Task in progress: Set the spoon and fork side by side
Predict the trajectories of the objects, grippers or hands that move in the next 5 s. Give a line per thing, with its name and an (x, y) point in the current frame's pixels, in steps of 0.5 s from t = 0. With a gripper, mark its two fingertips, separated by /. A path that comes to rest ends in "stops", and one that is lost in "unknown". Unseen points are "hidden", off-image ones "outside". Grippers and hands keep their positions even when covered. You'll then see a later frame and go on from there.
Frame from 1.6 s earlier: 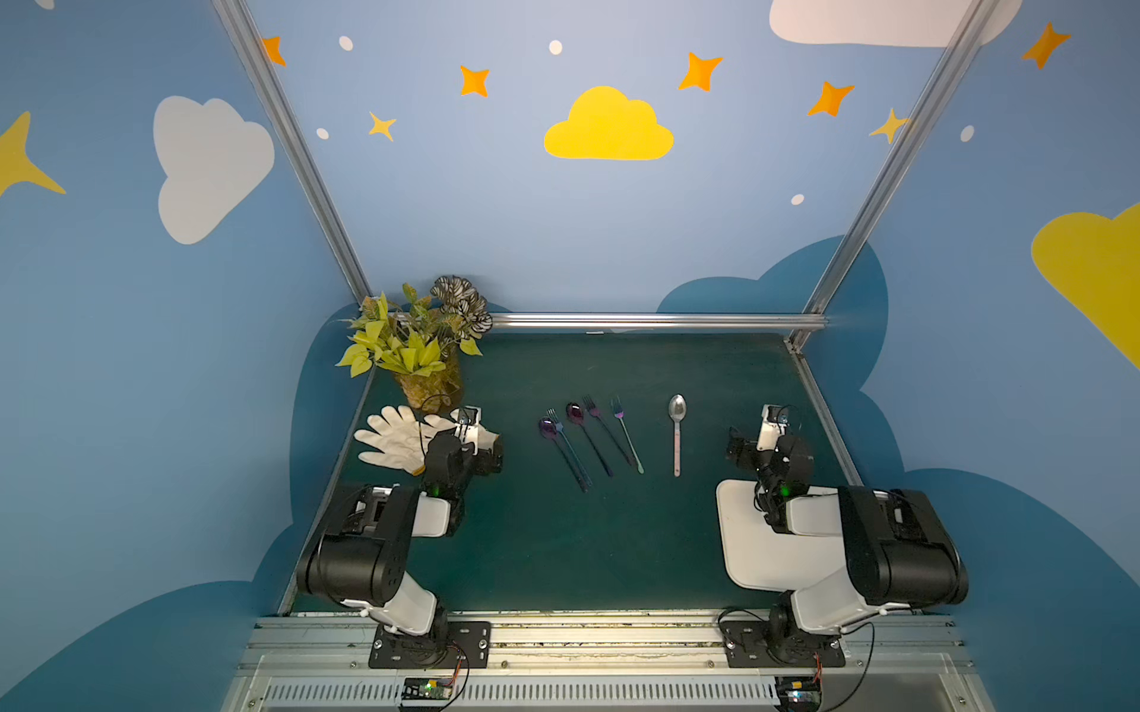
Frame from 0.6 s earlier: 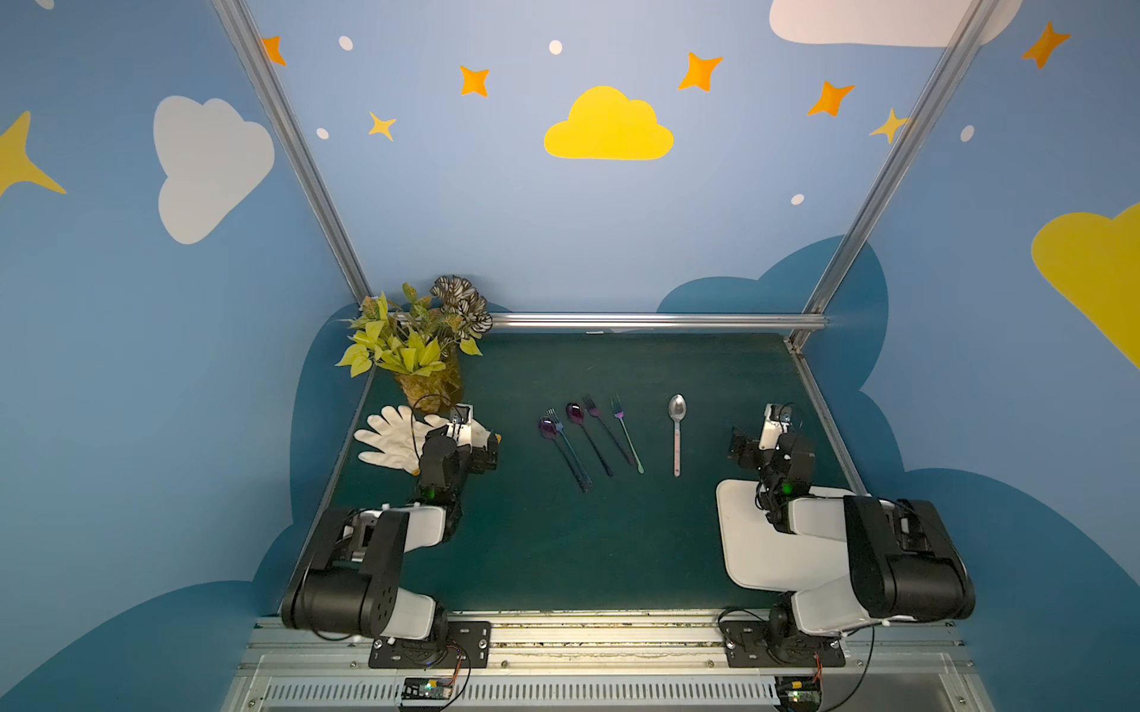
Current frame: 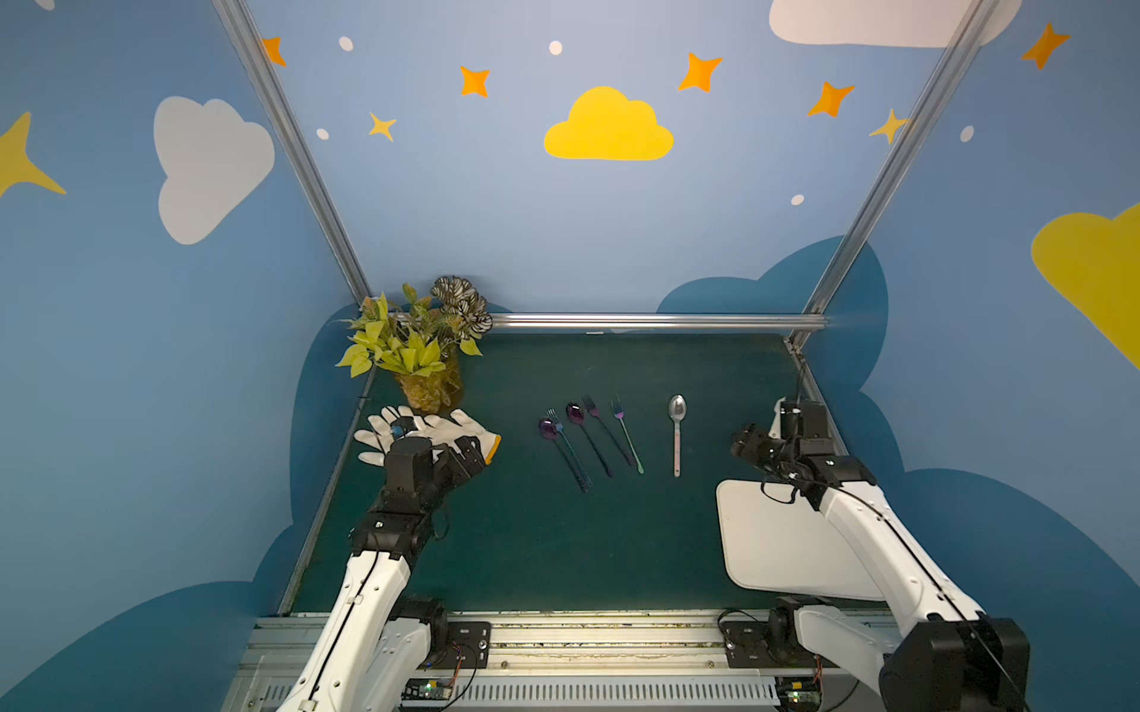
white tray: (800, 539) (800, 539) (791, 536) (731, 528) (653, 525) (639, 529) (638, 529) (630, 530) (624, 530) stops
robot's left gripper: (434, 460)/(473, 438) (470, 505)/(509, 486) (475, 507)/(515, 495) (476, 503)/(516, 493) (478, 503)/(518, 493) (486, 507)/(525, 497) (538, 522)/(577, 517) (523, 522)/(562, 513) (499, 518)/(537, 506) (527, 537)/(564, 529) (543, 520)/(581, 513)
robot's right gripper: (732, 436)/(761, 453) (701, 524)/(730, 530) (723, 538)/(723, 538) (648, 516)/(649, 516) (564, 534)/(565, 534) (561, 529)/(584, 529) (709, 483)/(733, 497) (685, 505)/(706, 515) (661, 512)/(685, 517) (665, 462)/(687, 462) (635, 433)/(653, 432)

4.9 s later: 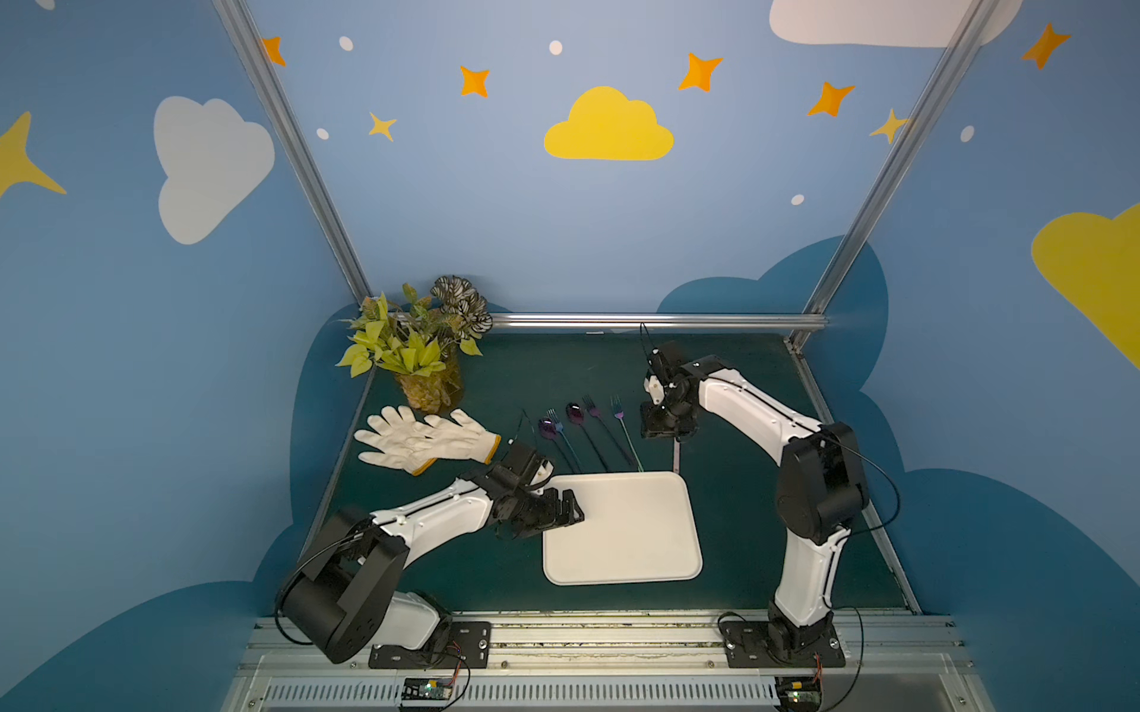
green-handled fork: (627, 434) (627, 434) (627, 434) (634, 429) (640, 404) (612, 461) (579, 524) (563, 529) stops
robot's left gripper: (544, 523)/(581, 515) (507, 504)/(549, 497) (468, 513)/(510, 500) (468, 514)/(510, 501) (465, 515)/(508, 502) (471, 512)/(513, 502) (481, 510)/(522, 503) stops
robot's right gripper: (641, 436)/(659, 435) (618, 429)/(632, 427) (619, 430)/(630, 428) (626, 426)/(627, 426) (631, 400)/(633, 400) (624, 432)/(626, 433) (571, 511)/(573, 511) (562, 513)/(564, 514) (563, 515)/(565, 515) (559, 515)/(563, 515) (563, 501)/(578, 501)

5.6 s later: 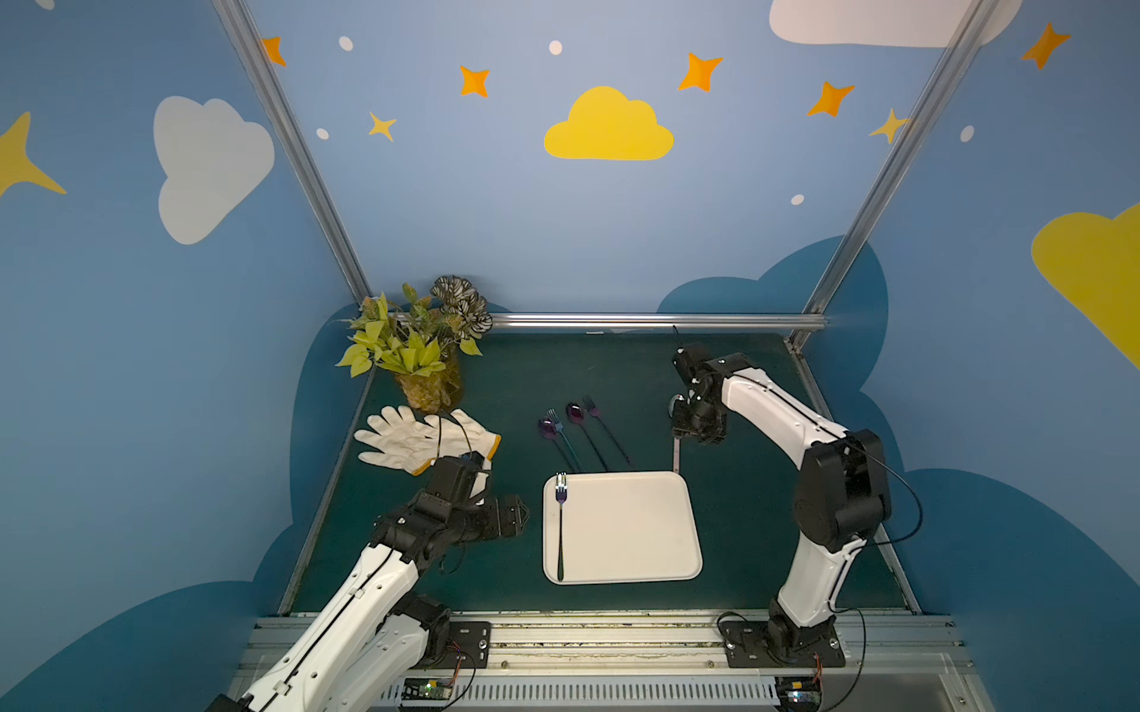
silver spoon with pink handle: (677, 434) (677, 434) (680, 434) (685, 411) (646, 450) (592, 517) (577, 520) stops
robot's right gripper: (676, 437)/(698, 441) (668, 439)/(685, 441) (677, 440)/(681, 441) (683, 411)/(687, 412) (634, 470)/(639, 469) (583, 525)/(588, 524) (573, 525)/(578, 525) (574, 530)/(579, 530) (569, 529)/(584, 530) (574, 489)/(597, 486) (590, 426)/(606, 419)

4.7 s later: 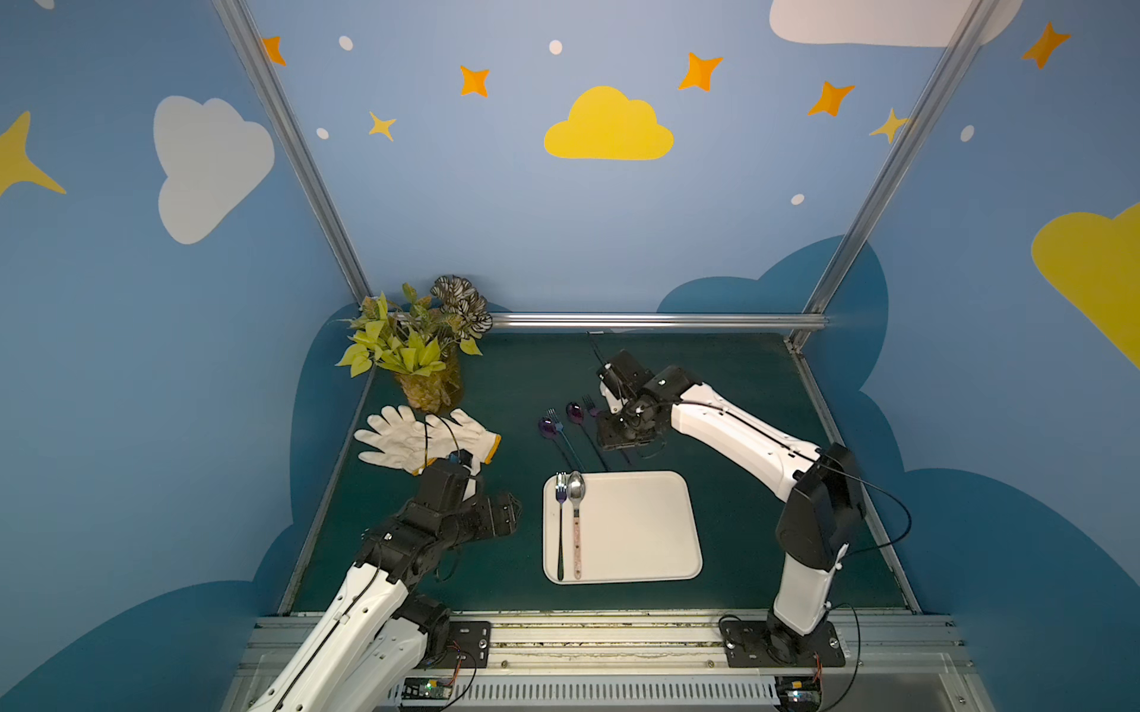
purple fork: (607, 429) (607, 429) (609, 429) (612, 428) (618, 414) (638, 405) (628, 448) (608, 503) (601, 526) stops
robot's right gripper: (596, 444)/(617, 442) (589, 430)/(602, 423) (600, 423)/(613, 417) (600, 423)/(607, 420) (609, 411)/(610, 411) (635, 368)/(637, 368) (616, 508)/(618, 508) (598, 513)/(600, 513) stops

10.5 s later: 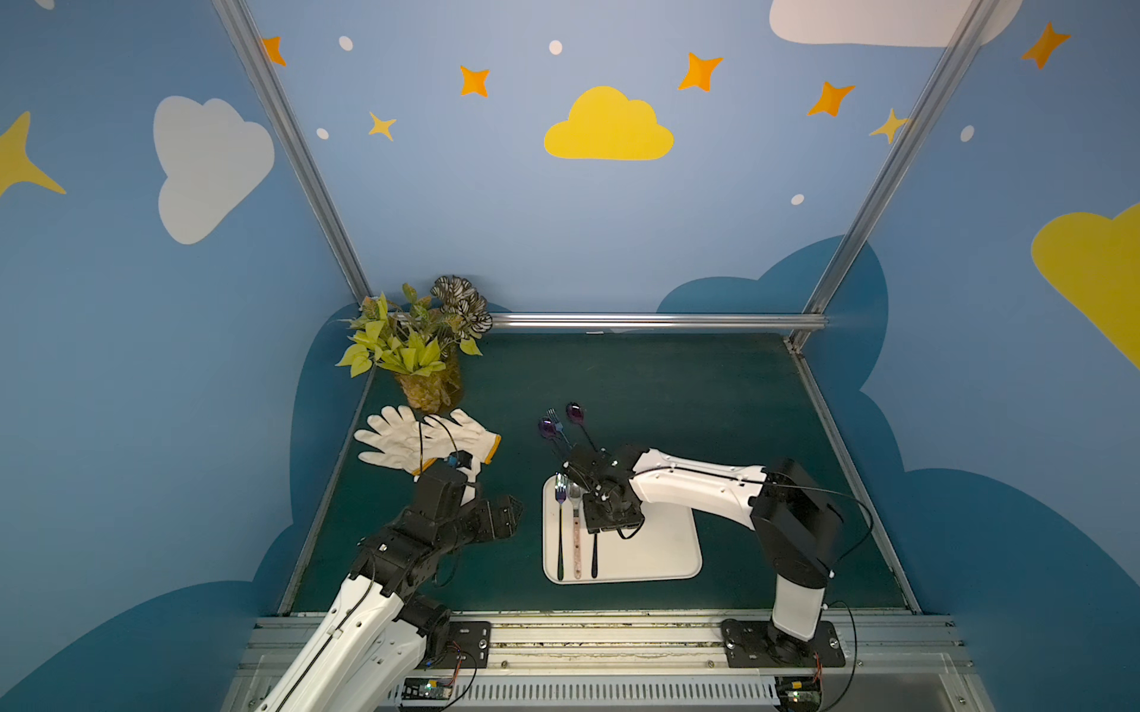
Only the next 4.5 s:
purple spoon: (588, 436) (588, 436) (588, 436) (588, 436) (588, 436) (588, 436) (589, 436) (593, 435) (614, 413) (630, 463)
robot's right gripper: (595, 527)/(618, 524) (592, 527)/(612, 524) (595, 531)/(611, 528) (597, 530)/(611, 528) (605, 470)/(623, 468) (581, 428)/(595, 423) (578, 428)/(589, 423) (584, 427)/(586, 426) (602, 414)/(604, 413) (632, 427)/(633, 427)

